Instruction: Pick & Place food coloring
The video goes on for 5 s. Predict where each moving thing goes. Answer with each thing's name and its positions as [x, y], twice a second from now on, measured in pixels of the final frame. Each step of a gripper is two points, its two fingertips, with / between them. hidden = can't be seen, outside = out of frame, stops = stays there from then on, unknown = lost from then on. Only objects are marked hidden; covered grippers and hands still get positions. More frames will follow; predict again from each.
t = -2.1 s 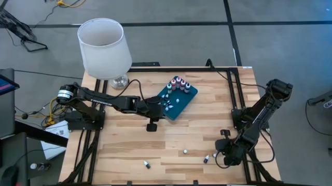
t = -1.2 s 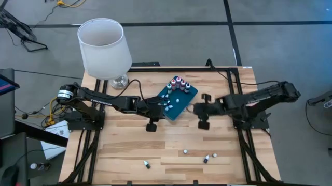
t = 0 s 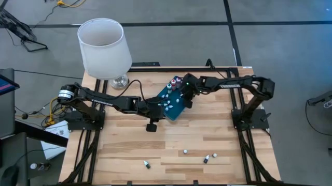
robot's left gripper: [165, 117]/[165, 118] [165, 117]/[165, 118] [165, 117]/[165, 118] [165, 117]/[165, 118] [165, 117]/[165, 118] [165, 117]/[165, 118] [162, 122]/[162, 124] [154, 145]/[153, 146] [145, 159]/[144, 161] [145, 158]/[144, 160] [146, 156]/[145, 158]
robot's right gripper: [181, 97]/[182, 95] [182, 98]/[182, 96] [182, 99]/[183, 97] [183, 99]/[183, 97] [182, 99]/[183, 97] [181, 98]/[182, 93] [187, 103]/[187, 99] [195, 118]/[194, 114] [193, 125]/[192, 121] stops

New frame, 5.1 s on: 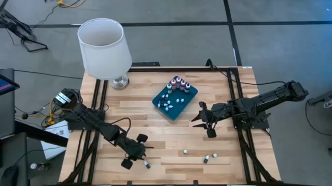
small green food coloring bottle: [147, 164] [147, 164] [147, 164] [149, 160] [153, 152] hidden hidden hidden hidden hidden [130, 126]
robot's left gripper: [146, 157]/[144, 159] [147, 161]/[144, 166] [147, 161]/[144, 166] [147, 162]/[146, 163] [152, 151]/[151, 153] [146, 133]/[145, 136] [134, 126]/[134, 128] [125, 123]/[124, 124] [125, 121]/[124, 125] [127, 115]/[126, 120] [130, 112]/[130, 117]

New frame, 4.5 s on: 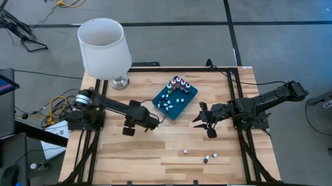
robot's left gripper: [127, 115]/[126, 120] [130, 112]/[130, 117] [130, 119]/[131, 124] [130, 122]/[130, 126] stops

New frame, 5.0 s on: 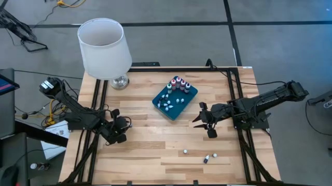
small green food coloring bottle: [130, 126] [130, 126] [135, 124] [143, 121] [150, 109] [160, 104] [165, 106] [166, 107] stops
robot's left gripper: [129, 122]/[130, 126] [129, 123]/[130, 126] [130, 124]/[131, 125] [139, 121]/[140, 123] [149, 106]/[150, 107] [159, 100]/[160, 102] [171, 104]/[171, 105] [169, 103]/[169, 104] stops

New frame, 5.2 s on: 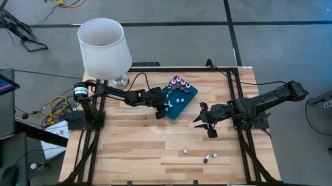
small green food coloring bottle: [167, 108] [169, 110] [172, 111] [172, 112] stops
small white-capped food coloring bottle: [185, 151] [185, 151] [185, 151] [185, 151] [185, 151] [185, 151] [185, 151] [185, 151] [185, 151] [185, 151] [183, 139]
robot's left gripper: [168, 103]/[169, 106] [169, 104]/[169, 107] [170, 106]/[170, 109] [173, 107]/[173, 110] [169, 109]/[168, 113] [164, 124]/[163, 127] [160, 132]/[159, 135] stops
robot's right gripper: [194, 127]/[193, 123] [194, 127]/[193, 123] [194, 127]/[193, 123] [195, 127]/[194, 122] [197, 132]/[196, 128] [192, 149]/[190, 144] [187, 153]/[185, 149] [186, 153]/[185, 149] [185, 154]/[184, 150] [185, 153]/[184, 151] [181, 144]/[181, 142]

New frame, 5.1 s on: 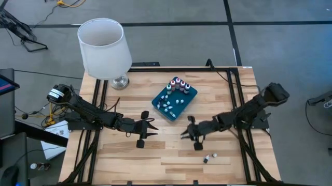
small white-capped food coloring bottle: [182, 136] [183, 106] [186, 93] [189, 95] [188, 99] [187, 103] stops
robot's left gripper: [158, 130]/[158, 134] [159, 130]/[158, 134] [159, 130]/[158, 134] [159, 130]/[158, 134] [159, 130]/[158, 134] [159, 130]/[158, 134] [159, 129]/[158, 133] [159, 128]/[159, 132] [162, 133]/[161, 137] [179, 145]/[178, 149] [180, 145]/[178, 148]
robot's right gripper: [181, 138]/[181, 136] [182, 105]/[183, 103] [187, 93]/[188, 92] [188, 93]/[189, 92] [189, 95]/[190, 93] [188, 93]/[190, 90] [194, 104]/[195, 100] [203, 128]/[202, 123] [211, 136]/[211, 131] [218, 142]/[218, 138] [219, 156]/[219, 152]

